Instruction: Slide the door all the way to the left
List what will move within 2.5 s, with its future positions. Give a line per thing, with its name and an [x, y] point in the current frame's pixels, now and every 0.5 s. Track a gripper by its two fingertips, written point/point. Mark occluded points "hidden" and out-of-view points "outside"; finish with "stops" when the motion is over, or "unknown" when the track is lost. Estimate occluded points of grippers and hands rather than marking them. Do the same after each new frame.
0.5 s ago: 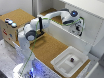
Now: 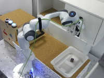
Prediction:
white sliding cabinet door: [80, 23] [78, 22] [74, 20] [70, 18] [65, 16] [61, 14]
gripper: [78, 26]/[76, 26] [75, 25]/[74, 24] [71, 23]/[70, 23] [67, 21]/[65, 21] [62, 19]/[60, 18] [57, 16]/[55, 16]

